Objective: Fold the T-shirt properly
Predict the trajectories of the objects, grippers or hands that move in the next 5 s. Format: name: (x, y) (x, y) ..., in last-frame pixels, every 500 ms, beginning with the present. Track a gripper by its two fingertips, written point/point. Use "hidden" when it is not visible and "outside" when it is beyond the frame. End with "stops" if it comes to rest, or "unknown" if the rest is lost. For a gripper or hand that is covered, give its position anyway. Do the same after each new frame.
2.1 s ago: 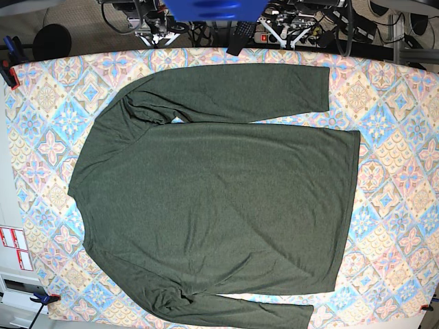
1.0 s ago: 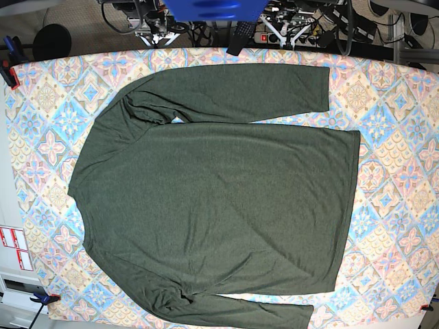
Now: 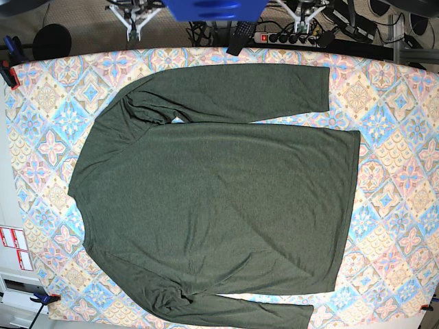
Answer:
robot's left gripper: (294, 6)/(293, 6) (303, 4)/(303, 4) (304, 8)/(304, 8) (304, 18)/(303, 18) (306, 27)/(306, 27) (316, 48)/(315, 48) (341, 57)/(329, 59) (332, 68)/(322, 71) (322, 75)/(312, 79) (323, 71)/(313, 75) (318, 62)/(308, 66)
robot's right gripper: (145, 5)/(144, 5) (135, 0)/(135, 0) (110, 18)/(109, 18) (103, 25)/(102, 25) (113, 47)/(112, 47) (141, 57)/(141, 57) (152, 64)/(151, 65) (156, 66)/(146, 67) stops

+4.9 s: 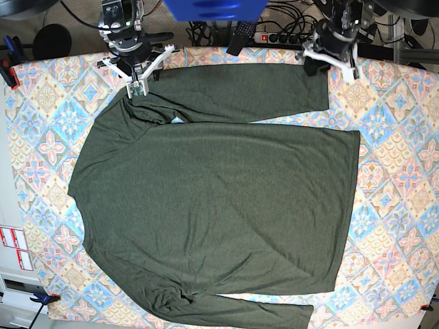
dark green long-sleeved T-shirt: (214, 194) (217, 194) (217, 194) (217, 194) (218, 194) (218, 194) (218, 194) (218, 194) (216, 198) (213, 207) (212, 212)
robot's left gripper: (315, 62)/(305, 66) (332, 61)/(322, 66) (341, 61)/(332, 66) (337, 67)/(328, 72) (320, 69)/(319, 69) (333, 75)/(332, 75) (332, 74)/(331, 74) (332, 73)/(331, 74) (337, 79)/(336, 79) (349, 112)/(349, 112) (353, 154)/(352, 154)
robot's right gripper: (156, 70)/(146, 71) (156, 69)/(146, 70) (155, 69)/(146, 70) (155, 69)/(146, 70) (156, 69)/(146, 70) (130, 107)/(122, 104) (118, 116)/(106, 107) (122, 129)/(111, 120) (122, 133)/(122, 133) (100, 136)/(100, 135) (97, 157)/(97, 156)

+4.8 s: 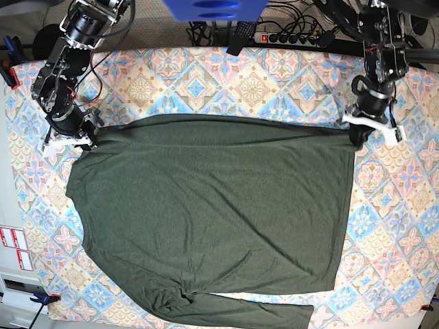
robot's left gripper: (351, 141)/(350, 141) (354, 154)/(353, 155) (350, 148)/(342, 153) (353, 131)/(335, 143) (345, 142)/(327, 156) (333, 143)/(332, 143) (336, 130)/(335, 131) (346, 124)/(325, 138) (359, 112)/(337, 127) (343, 122)/(320, 135) (325, 125)/(320, 128)
robot's right gripper: (98, 142)/(98, 142) (99, 164)/(99, 163) (104, 163)/(103, 162) (104, 163)/(103, 162) (104, 163)/(103, 162) (104, 163)/(103, 162) (101, 156)/(101, 156) stops

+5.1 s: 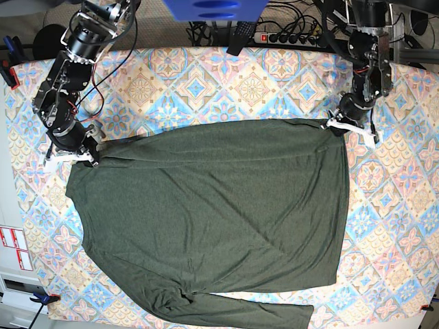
dark green long-sleeved T-shirt: (213, 212) (213, 214) (213, 226) (213, 237) (213, 245) (214, 246) (215, 242) stops
robot's left gripper: (323, 125)/(322, 125) (337, 145)/(336, 146) (342, 187)/(341, 188) (344, 208)/(343, 209) (346, 206)/(345, 207) (346, 197)/(345, 198) (346, 189)/(337, 199) (350, 171)/(333, 188) (335, 185)/(321, 205) (303, 196)/(301, 198) (309, 189)/(308, 191)
robot's right gripper: (101, 159)/(101, 158) (102, 162)/(102, 161) (108, 180)/(108, 180) (112, 196)/(112, 195) (106, 220)/(106, 219) (113, 212)/(113, 211) (113, 208)/(107, 199) (108, 198)/(101, 189) (108, 196)/(101, 187) (108, 182)/(103, 173) (107, 201)/(102, 189)

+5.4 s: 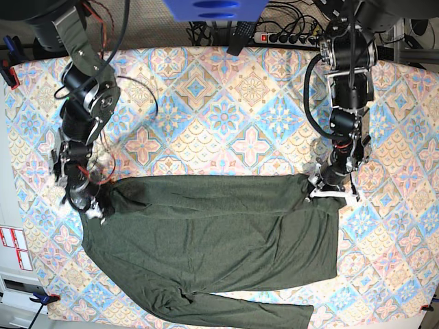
dark green long-sleeved T-shirt: (214, 239) (214, 239) (213, 239) (213, 239) (213, 239) (213, 239) (212, 230) (206, 197) (202, 173) (200, 160) (199, 161)
robot's left gripper: (312, 188)/(310, 190) (312, 187)/(310, 189) (312, 188)/(310, 190) (312, 186)/(311, 188) (312, 186)/(311, 189) (313, 186)/(311, 188) (321, 175)/(319, 176) (337, 141)/(334, 142) (340, 95)/(338, 96) (348, 97)/(345, 98) (349, 97)/(341, 102)
robot's right gripper: (115, 211)/(111, 198) (114, 204)/(109, 192) (92, 199)/(86, 187) (94, 192)/(88, 180) (93, 195)/(87, 183) (96, 189)/(95, 188) (80, 173)/(80, 172) (76, 134)/(76, 133) (62, 89)/(61, 88) (63, 91)/(63, 91) (57, 89)/(55, 86)

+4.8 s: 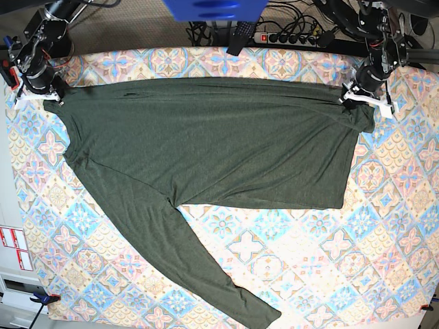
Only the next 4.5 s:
dark green long-sleeved T-shirt: (200, 161) (197, 162) (194, 160) (192, 158) stops
robot's left gripper: (348, 97)/(346, 98) (356, 105)/(343, 112) (360, 137)/(348, 144) (354, 152)/(343, 161) (343, 188)/(333, 199) (327, 192)/(316, 202) (332, 191)/(321, 201) (329, 192)/(317, 201) (316, 188)/(308, 193) (310, 182)/(309, 183)
robot's right gripper: (63, 90)/(62, 89) (55, 88)/(53, 85) (52, 79)/(50, 75) (51, 93)/(47, 83) (40, 99)/(37, 89) (36, 103)/(33, 93) (35, 105)/(31, 95) (38, 109)/(34, 99) (31, 120)/(27, 110) (47, 151)/(40, 142)

